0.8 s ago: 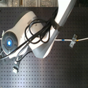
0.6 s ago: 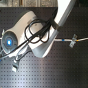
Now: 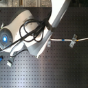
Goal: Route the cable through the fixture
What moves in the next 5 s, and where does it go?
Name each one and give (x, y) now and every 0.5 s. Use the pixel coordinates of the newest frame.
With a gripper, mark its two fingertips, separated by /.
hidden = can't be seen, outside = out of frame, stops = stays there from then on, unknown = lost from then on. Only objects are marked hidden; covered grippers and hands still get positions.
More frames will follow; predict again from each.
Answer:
white cable with colored marks: (44, 41) (44, 40) (44, 39) (44, 38) (44, 37) stops
robot's right gripper: (25, 41)/(26, 41) (28, 41)/(29, 40) (28, 36)/(28, 36) (27, 32)/(28, 32) (27, 30)/(28, 30) (26, 28)/(27, 28) (25, 27)/(26, 27) (25, 29)/(26, 28) (25, 31)/(25, 31) (25, 31)/(25, 30) (25, 32)/(25, 32)

